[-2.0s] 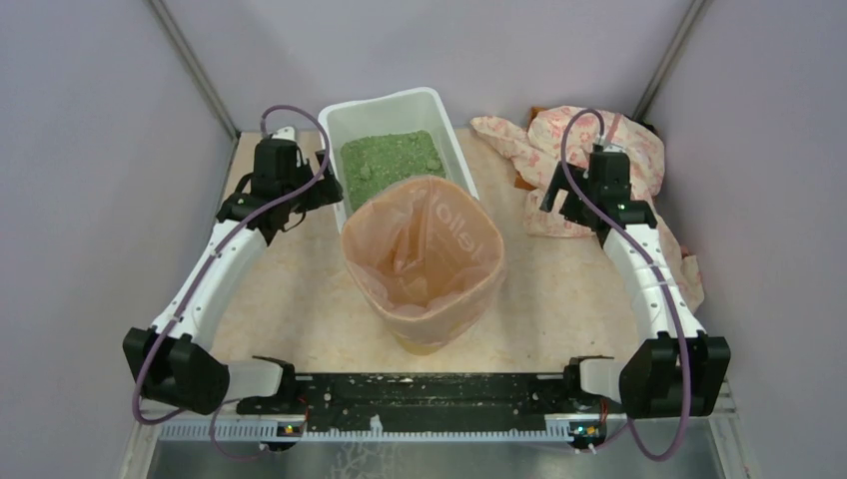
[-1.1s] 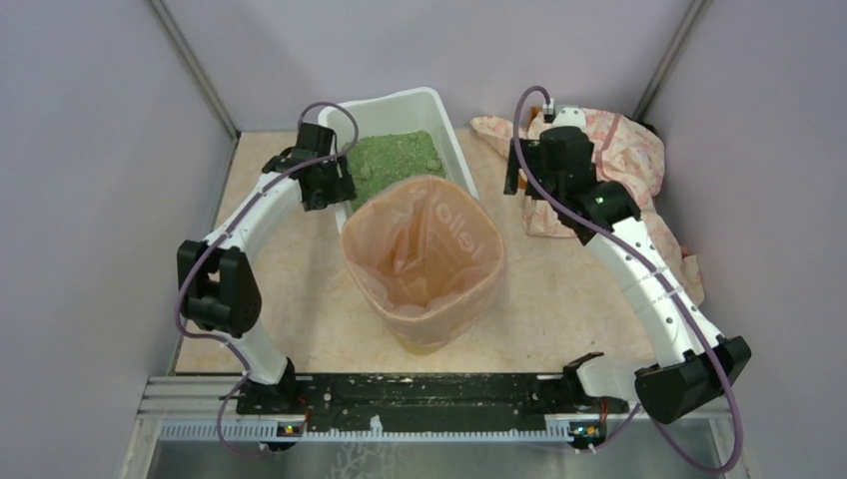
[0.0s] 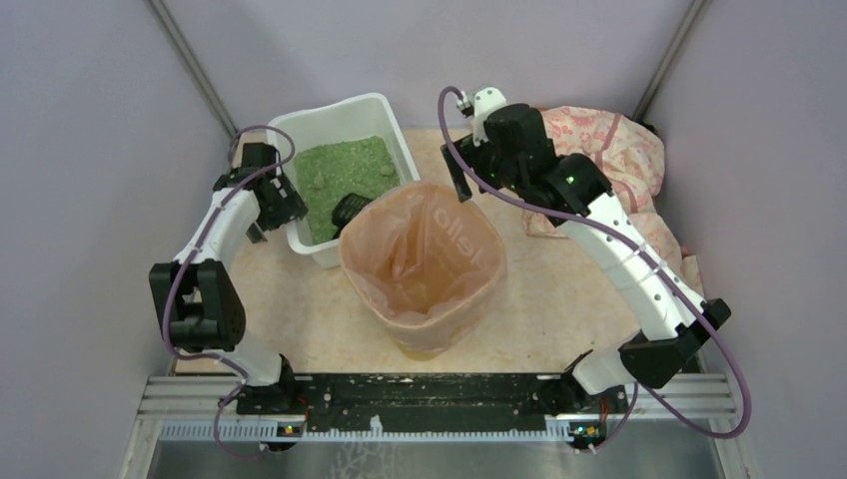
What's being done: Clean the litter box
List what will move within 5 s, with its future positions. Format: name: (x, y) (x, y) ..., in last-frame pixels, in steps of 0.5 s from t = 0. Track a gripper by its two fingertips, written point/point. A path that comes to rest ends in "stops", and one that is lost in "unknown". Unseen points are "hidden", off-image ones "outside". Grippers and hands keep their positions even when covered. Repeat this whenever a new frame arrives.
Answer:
yellow bin with peach plastic liner: (422, 266) (423, 265) (424, 262) (454, 241) (492, 216) (497, 206) stops
robot's left gripper: (266, 238)/(297, 218) (265, 227)/(296, 204) (268, 231)/(299, 209) (271, 228)/(302, 206) (277, 224)/(308, 204) (300, 202)/(334, 189) (319, 211)/(352, 197) (301, 226)/(335, 211) (279, 254)/(313, 237) (272, 285)/(301, 264) (273, 281)/(304, 259)
robot's right gripper: (455, 178)/(495, 157) (462, 209)/(487, 193) (472, 206)/(473, 206) (517, 186)/(517, 186) (557, 171)/(558, 171) (537, 158)/(578, 153) (491, 114)/(535, 98) (383, 210)/(410, 179) (339, 227)/(358, 194) (334, 236)/(351, 206) (327, 232)/(338, 211)

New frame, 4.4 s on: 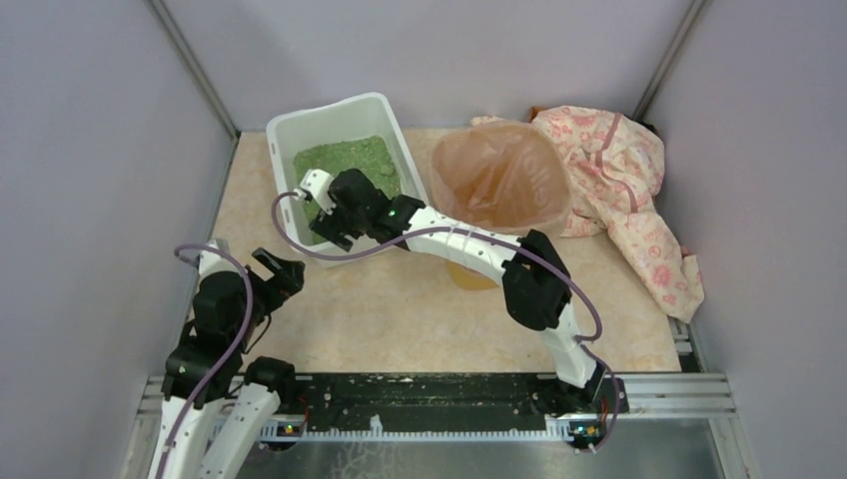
white litter box with green litter: (347, 179) (346, 183) (346, 187) (350, 207) (353, 222) (354, 230) (355, 238) stops
black slotted litter scoop: (353, 216) (353, 221) (353, 226) (355, 251) (357, 267) (358, 274) (359, 282) (360, 282) stops
robot's left gripper: (271, 284)/(301, 263) (274, 285)/(305, 262) (275, 268)/(308, 247) (271, 266)/(303, 245) (263, 266)/(294, 242) (235, 275)/(260, 243) (218, 289)/(241, 254) (239, 275)/(266, 244) (243, 271)/(273, 242) stops
robot's right gripper: (334, 236)/(351, 205) (328, 236)/(344, 206) (338, 229)/(338, 228) (337, 265)/(337, 264) (337, 299)/(337, 298) (337, 293)/(337, 293) (311, 322)/(311, 321) (338, 256)/(357, 226) (354, 270)/(373, 241) (354, 275)/(369, 253) (356, 268)/(356, 267)

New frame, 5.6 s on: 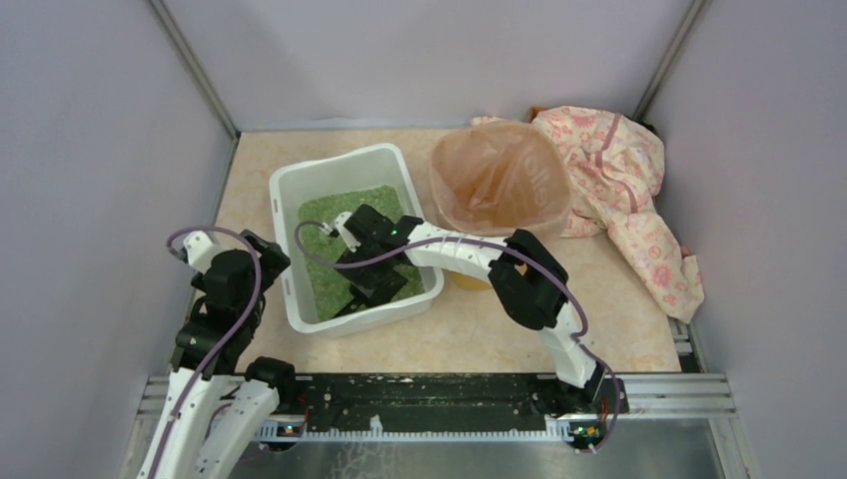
black slotted litter scoop: (371, 290) (364, 288) (361, 286) (361, 285) (361, 284) (360, 283) (357, 278) (353, 268) (352, 271) (353, 279) (353, 279)
robot's right gripper: (362, 291)/(383, 262) (352, 287)/(367, 266) (360, 267)/(360, 267) (366, 260)/(366, 260) (353, 235)/(354, 235) (361, 287)/(382, 258) (364, 302)/(386, 275) (358, 241)/(368, 232) (362, 250)/(382, 233) (342, 277)/(363, 249) (346, 278)/(368, 252)

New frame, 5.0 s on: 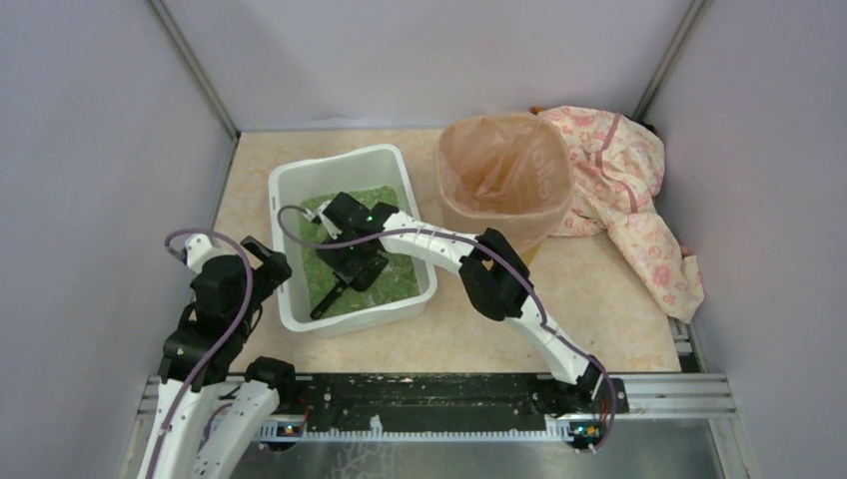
black slotted litter scoop: (353, 279) (352, 240) (355, 241) (359, 243) (359, 243) (359, 243) (359, 244) (362, 248) (368, 255) (374, 252) (370, 239)
robot's left gripper: (249, 280)/(282, 255) (245, 278)/(278, 252) (248, 279)/(281, 253) (251, 280)/(284, 255) (260, 281)/(291, 257) (259, 283)/(290, 259) (257, 284)/(288, 259) (256, 284)/(287, 259) (256, 284)/(287, 259) (256, 284)/(287, 259) (290, 263)/(320, 242)
robot's right gripper: (345, 277)/(368, 251) (349, 236)/(374, 218) (350, 238)/(373, 219) (359, 233)/(369, 225) (349, 229)/(363, 216) (344, 276)/(350, 251) (329, 273)/(332, 247) (331, 281)/(331, 261) (336, 263)/(336, 262) (332, 237)/(333, 237) (333, 230)/(333, 230)

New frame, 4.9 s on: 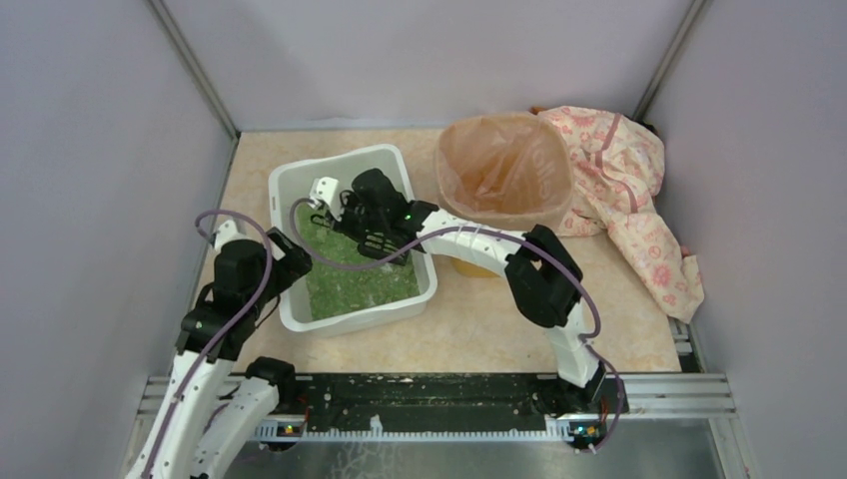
black slotted litter scoop: (371, 239) (367, 239) (365, 235) (364, 231) (361, 228) (360, 229) (359, 233) (364, 236) (369, 233) (364, 262) (365, 265)
robot's left gripper: (277, 273)/(308, 251) (298, 239)/(325, 217) (310, 224)/(320, 214) (310, 223)/(312, 220) (302, 211)/(305, 208) (303, 205)/(306, 202) (306, 204)/(308, 201) (286, 214)/(317, 196) (300, 217)/(333, 229) (329, 223)/(349, 245) (323, 223)/(350, 251)
robot's right gripper: (332, 229)/(332, 228) (327, 227)/(327, 227) (320, 237)/(320, 236) (318, 241)/(319, 236) (325, 245)/(339, 211) (339, 258)/(352, 226) (353, 230)/(357, 221) (362, 243)/(365, 233) (365, 235)/(364, 226) (370, 277)/(368, 269) (370, 278)/(366, 270)

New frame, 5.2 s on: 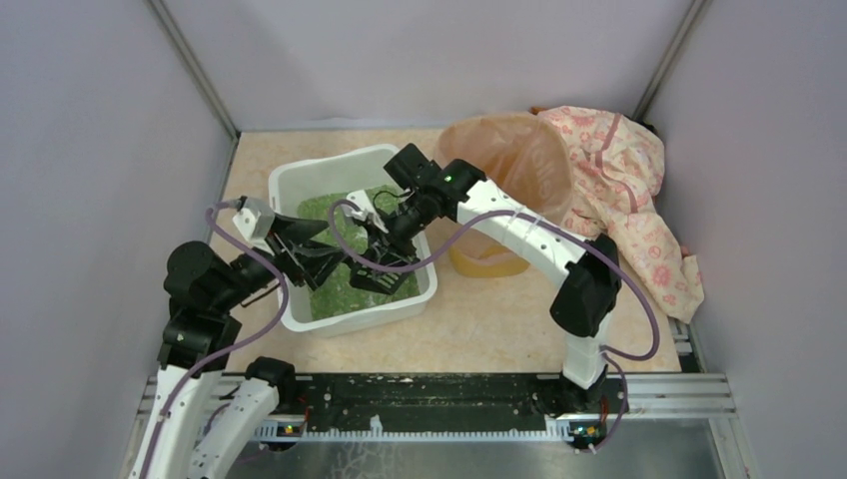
black slotted litter scoop: (365, 266) (367, 267) (352, 254) (336, 241) (337, 218) (347, 189) (347, 192) (349, 201) (355, 202) (360, 210) (360, 222)
robot's left gripper: (330, 224)/(350, 247) (348, 247)/(350, 251) (339, 234)/(343, 237) (315, 219)/(319, 219) (319, 189)/(323, 188) (332, 166)/(336, 165) (328, 171)/(332, 170) (334, 183)/(337, 181) (341, 187)/(344, 185) (345, 196)/(347, 194) (342, 215)/(344, 213)
robot's right gripper: (371, 279)/(368, 270) (377, 282)/(372, 273) (366, 263)/(365, 234) (359, 236)/(368, 208) (355, 242)/(364, 217) (354, 241)/(365, 218) (361, 247)/(372, 225) (364, 249)/(375, 227) (366, 250)/(376, 228) (368, 254)/(378, 233) (369, 256)/(379, 234)

